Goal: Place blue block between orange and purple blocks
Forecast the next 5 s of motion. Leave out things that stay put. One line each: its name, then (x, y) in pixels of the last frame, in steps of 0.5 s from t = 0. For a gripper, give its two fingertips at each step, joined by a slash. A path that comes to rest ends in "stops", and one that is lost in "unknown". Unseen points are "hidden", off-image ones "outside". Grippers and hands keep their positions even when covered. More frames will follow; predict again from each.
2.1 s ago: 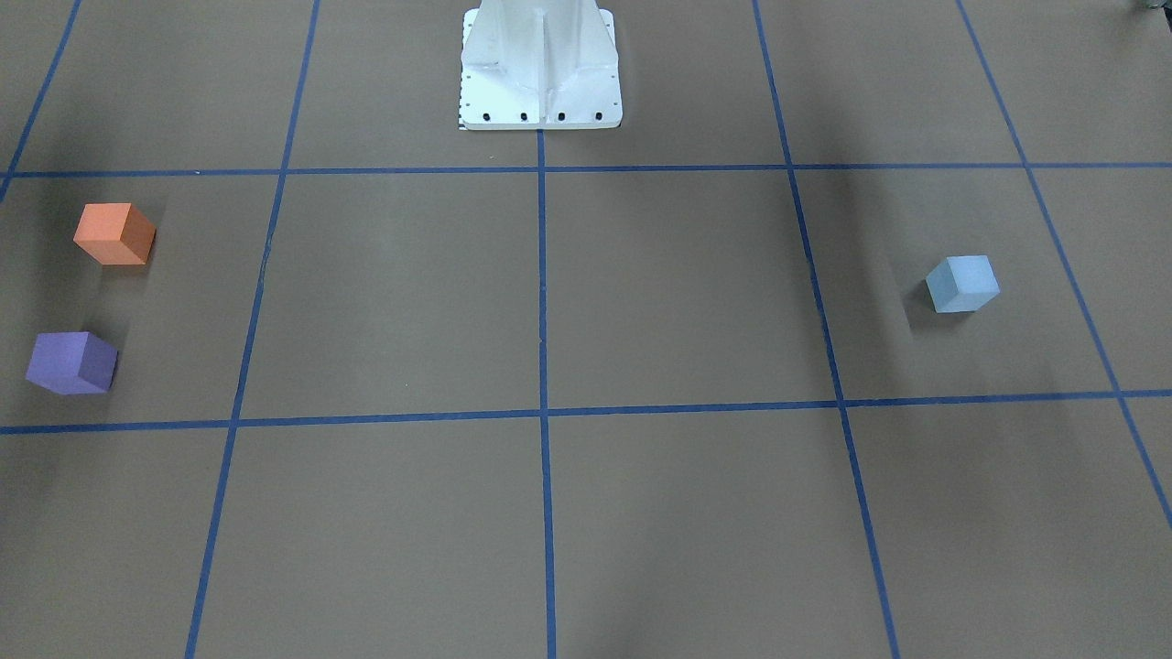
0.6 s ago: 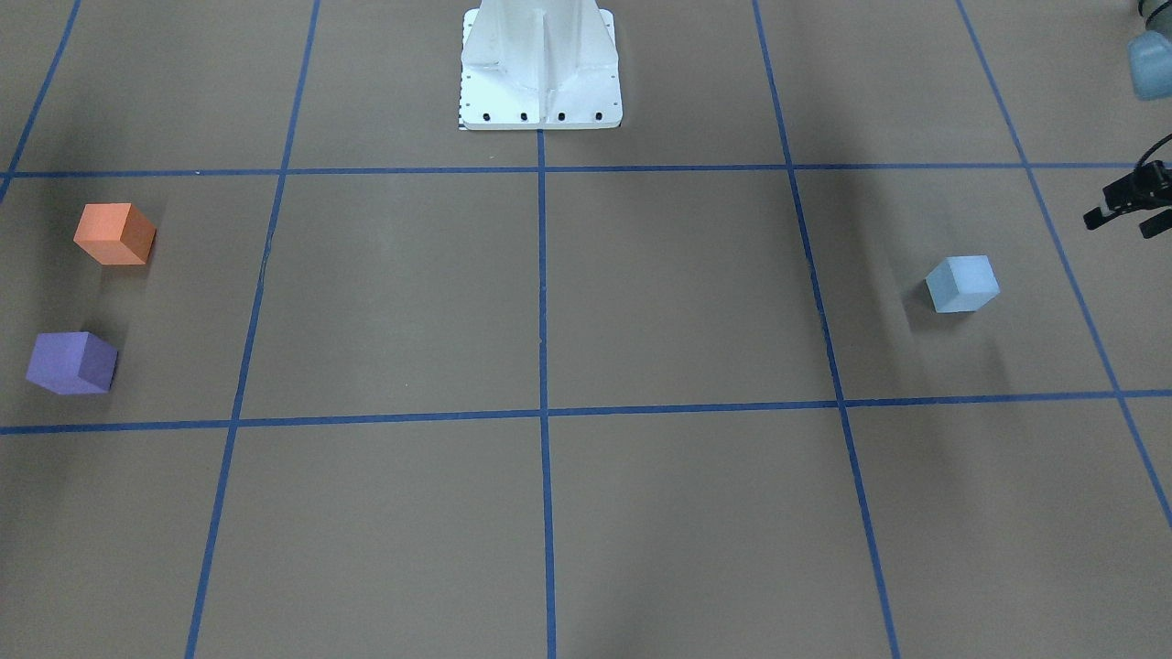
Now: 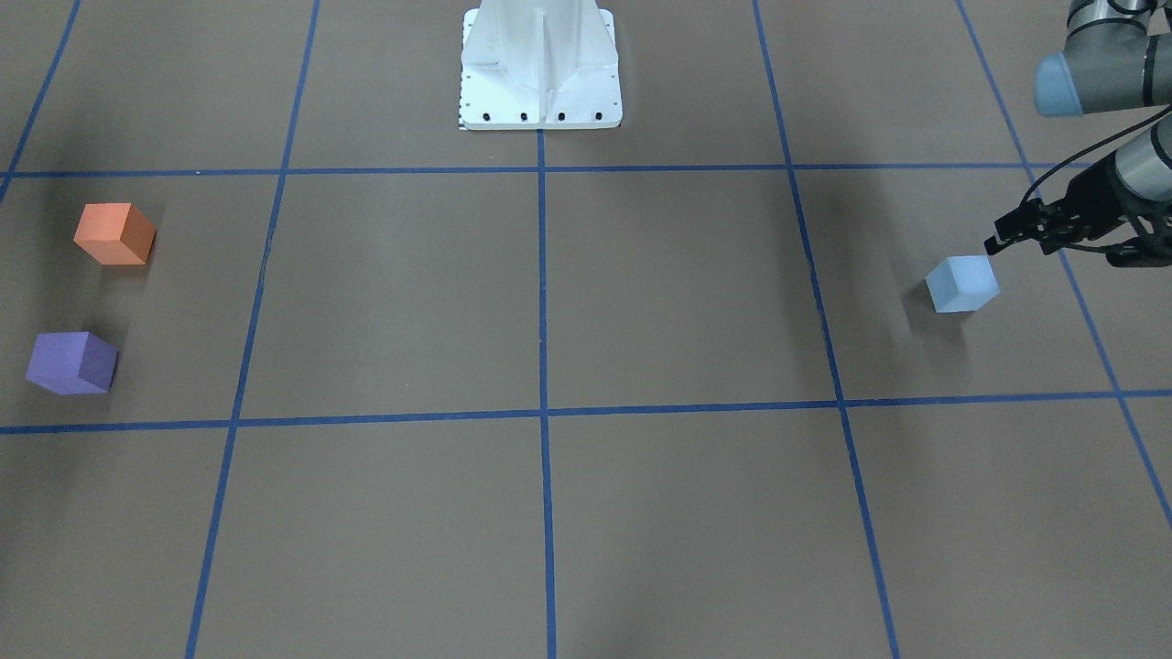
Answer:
light blue block: (961, 284) (961, 284) (958, 284) (953, 284) (936, 284) (775, 286) (614, 288) (484, 288) (433, 283) stops
robot's left gripper: (1041, 249)/(989, 249) (1006, 261)/(951, 264) (988, 277)/(932, 280) (982, 288)/(929, 290) (946, 290)/(908, 290) (829, 299)/(786, 297) (645, 294)/(604, 292) (494, 289)/(451, 290) (451, 284)/(410, 285) stops
robot's right gripper: outside outside outside outside outside outside outside outside outside (3, 251)/outside (32, 249)/outside

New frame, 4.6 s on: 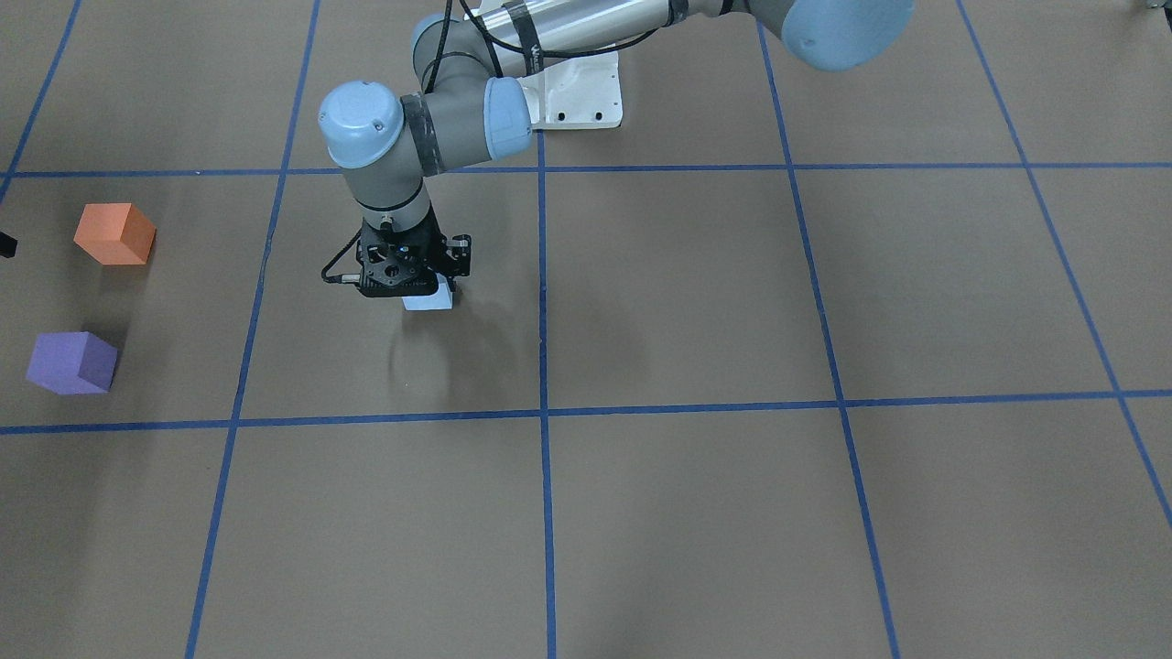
light blue block: (428, 284) (428, 285) (428, 287) (428, 287) (428, 287) (428, 287) (428, 287) (428, 287) (412, 288) (388, 289) (212, 291)
robot's left gripper: (450, 288)/(410, 289) (456, 282)/(395, 283) (482, 278)/(413, 279) (638, 264)/(570, 262) (750, 251)/(683, 246) stops
robot's right gripper: (9, 250)/outside (43, 250)/outside (87, 260)/(16, 282) (261, 281)/(191, 287) (409, 263)/(344, 265) (442, 263)/(379, 265) (451, 280)/(390, 283) (453, 286)/(393, 290) (448, 291)/(404, 293) (419, 292)/(378, 294) (236, 305)/(192, 303)

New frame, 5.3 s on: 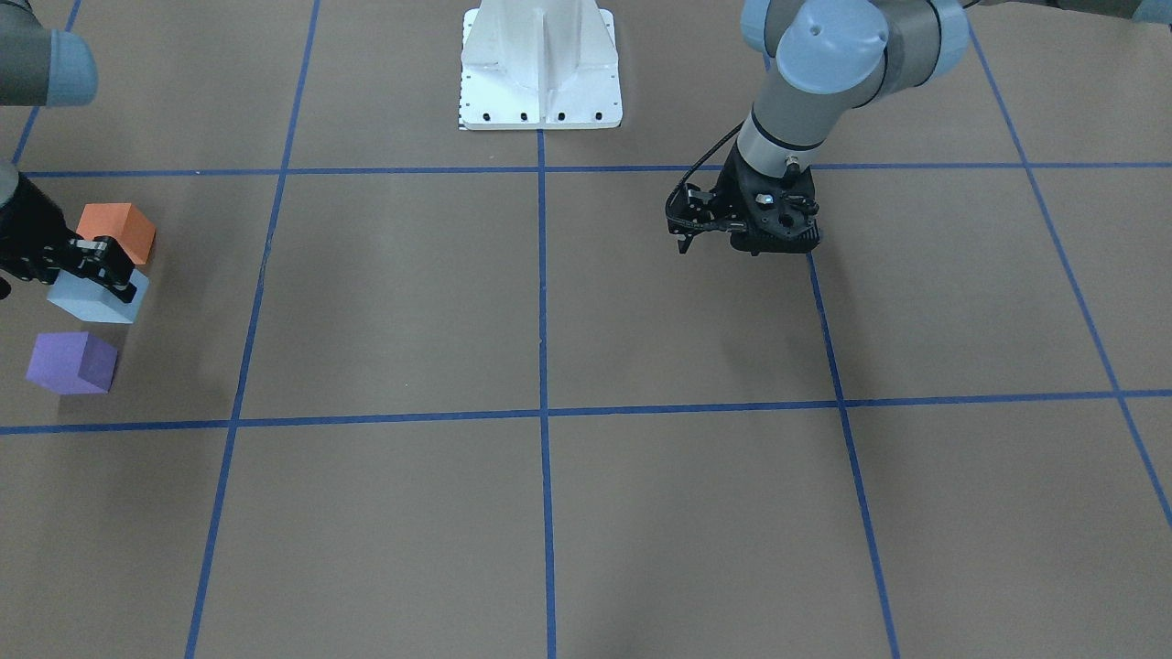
light blue block: (99, 293) (70, 290) (64, 288) (73, 287) (81, 286) (87, 288) stops
robot's right gripper: (131, 296)/(86, 293) (89, 291)/(43, 287) (87, 290)/(42, 286) (103, 287)/(58, 283) (107, 288)/(63, 284) (112, 291)/(68, 287) (117, 290)/(72, 288) (117, 290)/(72, 288) (120, 290)/(70, 288) (129, 287)/(59, 285) (104, 269)/(31, 269)

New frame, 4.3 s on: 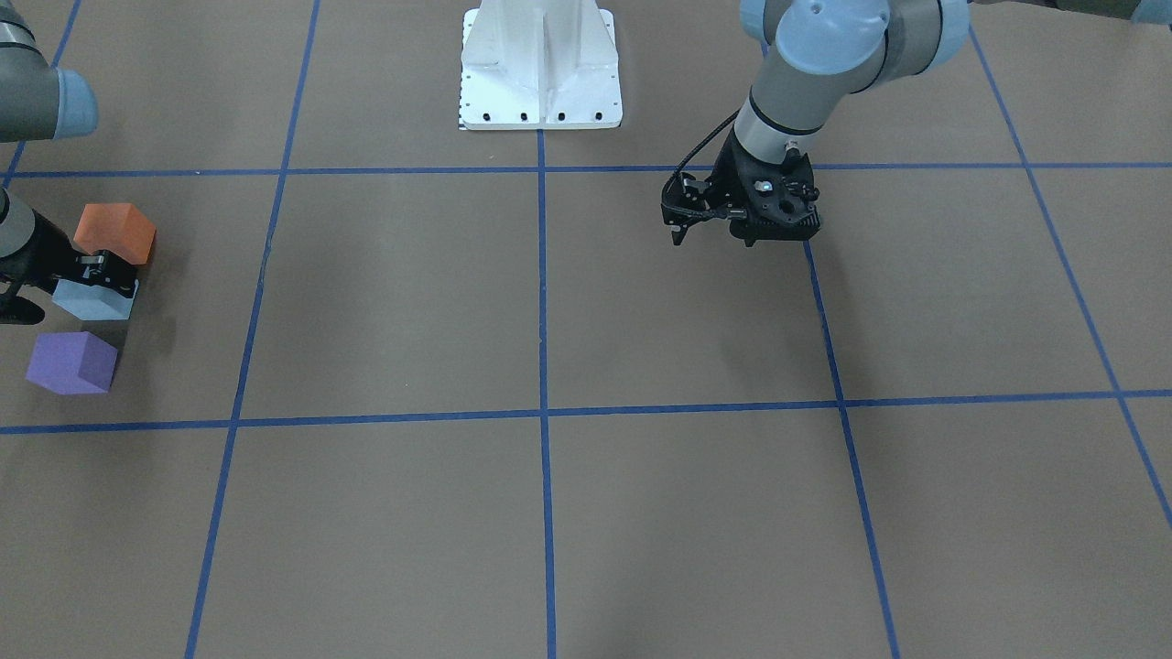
robot's left gripper: (744, 243)/(678, 241) (743, 238)/(677, 235) (775, 239)/(708, 237) (913, 244)/(842, 235) (1146, 259)/(1070, 239) outside outside outside outside outside outside
robot's right gripper: (127, 288)/(57, 285) (119, 274)/(47, 274) (54, 267)/outside outside outside outside outside outside outside outside outside

